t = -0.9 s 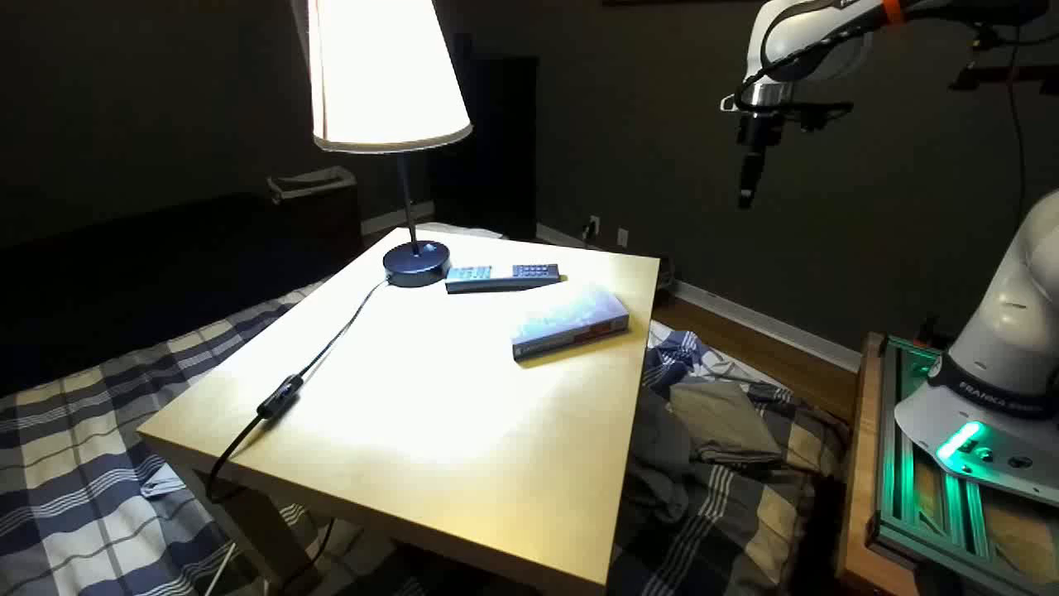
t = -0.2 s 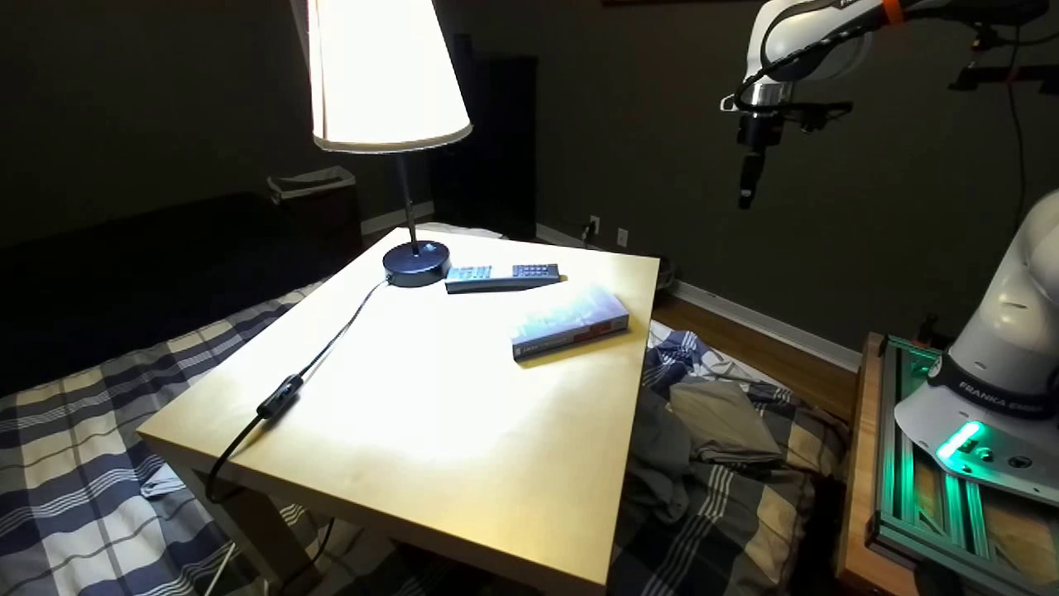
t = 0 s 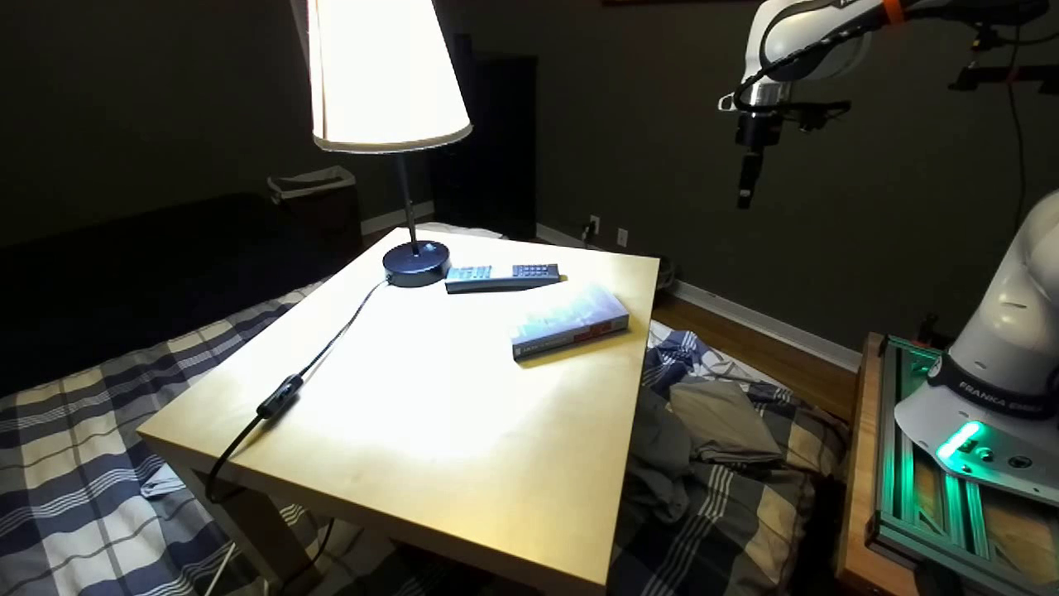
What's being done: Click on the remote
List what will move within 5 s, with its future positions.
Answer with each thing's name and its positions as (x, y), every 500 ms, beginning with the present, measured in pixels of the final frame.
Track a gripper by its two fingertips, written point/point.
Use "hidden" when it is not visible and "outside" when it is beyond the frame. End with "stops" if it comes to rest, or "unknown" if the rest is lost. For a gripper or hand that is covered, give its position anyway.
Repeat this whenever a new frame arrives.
gripper: (747, 198)/(744, 208) (723, 193)/(734, 206) (692, 189)/(718, 203) (644, 182)/(672, 196) (586, 165)/(599, 179) (586, 162)/(598, 176) (579, 165)/(593, 182) (531, 192)/(540, 210) (498, 213)/(499, 215) (492, 227)/(492, 227) (492, 240)/(492, 240)

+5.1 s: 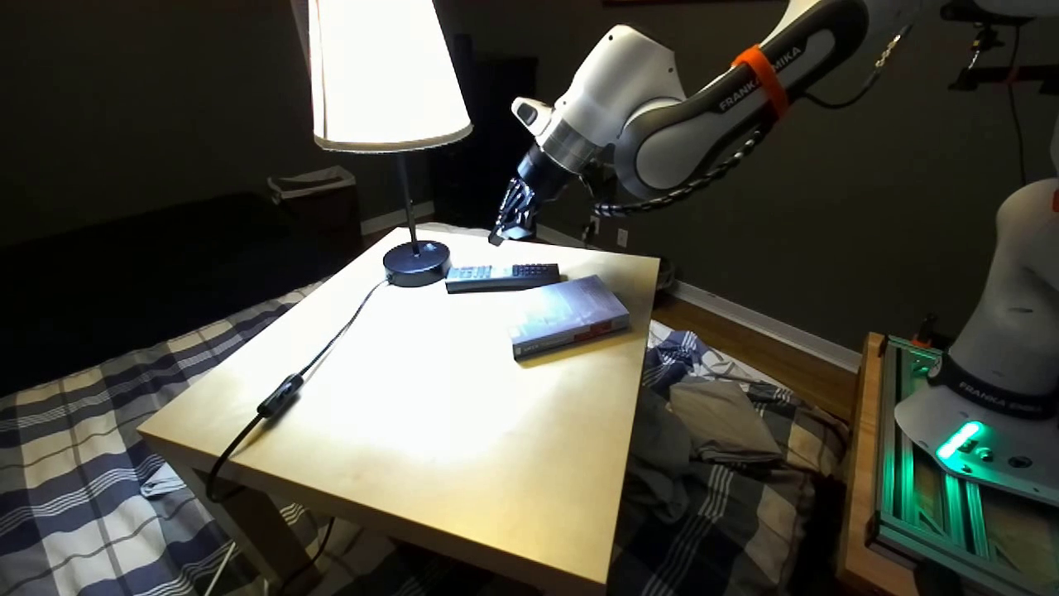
gripper: (493, 242)/(493, 243) (494, 250)/(494, 250) (496, 254)/(496, 255) (498, 260)/(498, 261) (498, 264)/(498, 264) (499, 264)/(499, 265) (501, 261)/(501, 262) (501, 261)/(501, 262) (499, 260)/(499, 260) (501, 247)/(501, 247) (530, 205)/(533, 220)

